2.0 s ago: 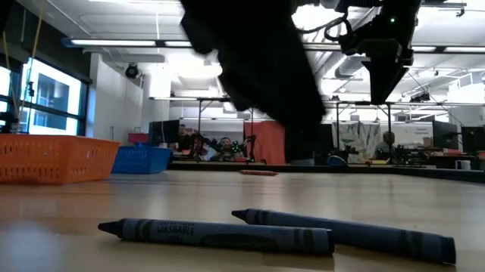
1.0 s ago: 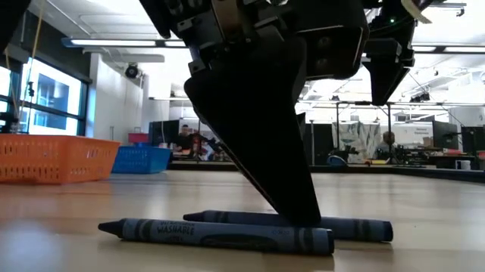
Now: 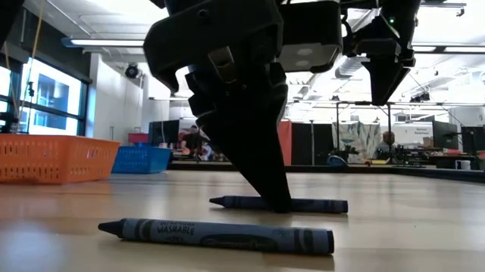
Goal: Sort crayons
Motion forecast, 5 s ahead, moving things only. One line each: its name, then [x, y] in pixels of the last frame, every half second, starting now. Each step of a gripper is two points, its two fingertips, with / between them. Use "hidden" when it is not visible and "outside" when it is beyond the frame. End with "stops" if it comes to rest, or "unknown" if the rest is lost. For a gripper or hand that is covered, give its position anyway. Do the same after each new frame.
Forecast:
dark blue crayon: [279, 204] [223, 160] [168, 115] [136, 95] [135, 130] [130, 142] hidden hidden hidden hidden hidden
robot's left gripper: [255, 237]/[255, 237] [225, 134]/[225, 134] [147, 72]/[147, 72] [140, 96]/[140, 96] [138, 134]/[138, 134] [136, 142]/[137, 143] [143, 136]/[146, 136] [201, 88]/[203, 86] [206, 82]/[208, 81] [236, 73]/[238, 66] outside
robot's right gripper: [376, 106]/[381, 106] [377, 106]/[381, 106] [374, 106]/[377, 106] [364, 104]/[367, 104] [353, 101]/[357, 102] [353, 101]/[357, 102] [353, 101]/[358, 103] [349, 101]/[353, 100] [335, 99]/[342, 99] [338, 102]/[343, 100] [346, 100]/[352, 102]

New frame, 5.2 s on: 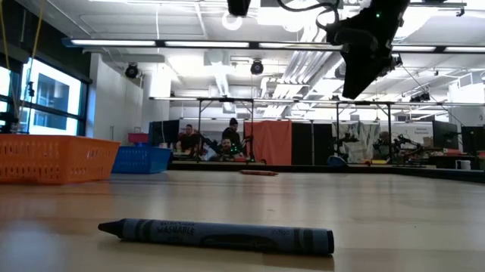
dark blue crayon: [217, 235] [217, 235] [217, 235] [217, 235] [217, 235] [217, 233] [214, 227] [194, 192] [167, 89] [157, 54] [145, 85]
robot's left gripper: outside [224, 95]/[221, 82] [184, 129]/[180, 119] [174, 115]/[161, 101] [223, 162]/[210, 158] [242, 235]/[230, 243] [200, 269]/outside [206, 201]/[206, 201] [179, 75]/[179, 76] [157, 49]/[157, 49] [159, 85]/[159, 85]

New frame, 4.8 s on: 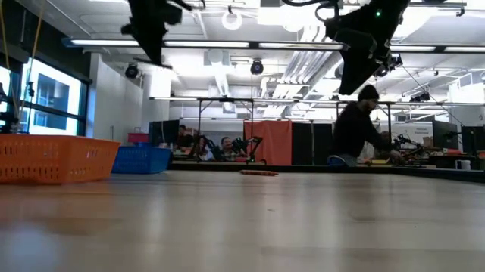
dark blue crayon: [153, 63] [134, 116] hidden hidden hidden hidden hidden hidden hidden hidden hidden
robot's left gripper: [158, 65]/[158, 65] [138, 119]/[138, 119] [130, 139]/[130, 139] [134, 139]/[137, 141] [191, 98]/[194, 96] outside outside outside outside stops
robot's right gripper: [342, 95]/[347, 95] [342, 95]/[347, 95] [344, 96]/[349, 96] [344, 96]/[349, 96] [358, 103]/[362, 102] [371, 128]/[374, 130] [291, 135]/[297, 139] [272, 159]/[278, 159] [269, 169]/[274, 169] stops

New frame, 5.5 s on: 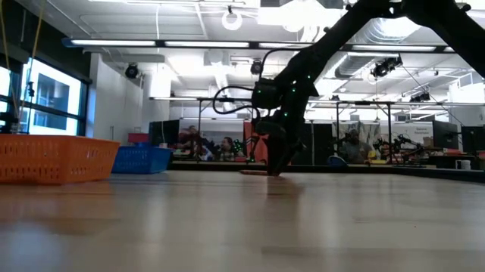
orange crayon: [259, 173] [262, 172] [259, 174] [250, 176] [242, 178] [237, 178] [236, 178] [235, 178] [235, 178] [221, 167] [150, 108]
robot's right gripper: [270, 180]/[275, 181] [276, 181]/[276, 181] [274, 155]/[274, 155] [269, 97]/[269, 97] [254, 145]/[258, 150] [247, 171]/[253, 177] [238, 185]/[245, 187] [240, 194]/[246, 192] [243, 195]/[244, 195] [238, 181]/[239, 181] [198, 138]/[198, 138]

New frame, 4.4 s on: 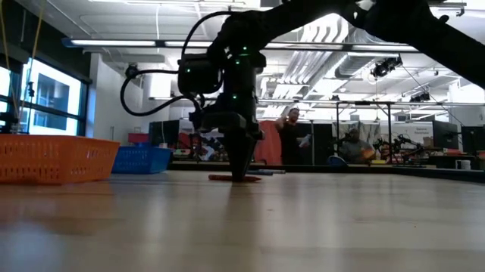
orange crayon: [235, 178] [165, 120] [94, 62] [57, 74] hidden hidden hidden hidden hidden hidden hidden
robot's right gripper: [243, 187]/[244, 187] [206, 142]/[206, 142] [119, 96]/[119, 96] [52, 73]/[52, 73] [60, 114]/[60, 114] [60, 114]/[77, 122] [166, 121]/[171, 123] [242, 141]/[244, 140] [270, 142]/[272, 141] [261, 149]/[265, 150] [254, 161]/[257, 161]

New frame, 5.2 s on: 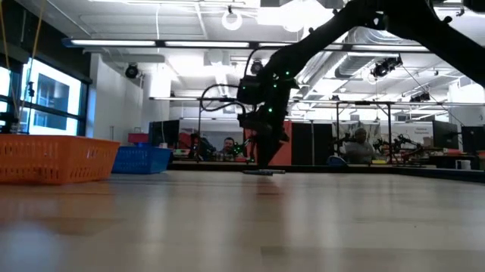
blue crayon: [258, 172] [258, 172] [258, 172] [257, 172] [256, 159] [256, 107] [280, 71] [272, 27] [276, 15] [277, 16] [280, 11]
robot's left gripper: outside outside outside outside outside outside [158, 11]/[163, 7] [216, 10]/[220, 7] [244, 10]/[250, 2] [246, 3]/outside [251, 9]/outside
robot's right gripper: [259, 166]/[262, 167] [264, 170]/[267, 170] [270, 184]/[272, 184] [271, 185]/[271, 185] [267, 162]/[268, 163] [268, 111]/[268, 111] [291, 71]/[291, 72] [280, 36]/[280, 36] [289, 37]/[289, 37] [288, 41]/[288, 42] [289, 33]/[289, 33]

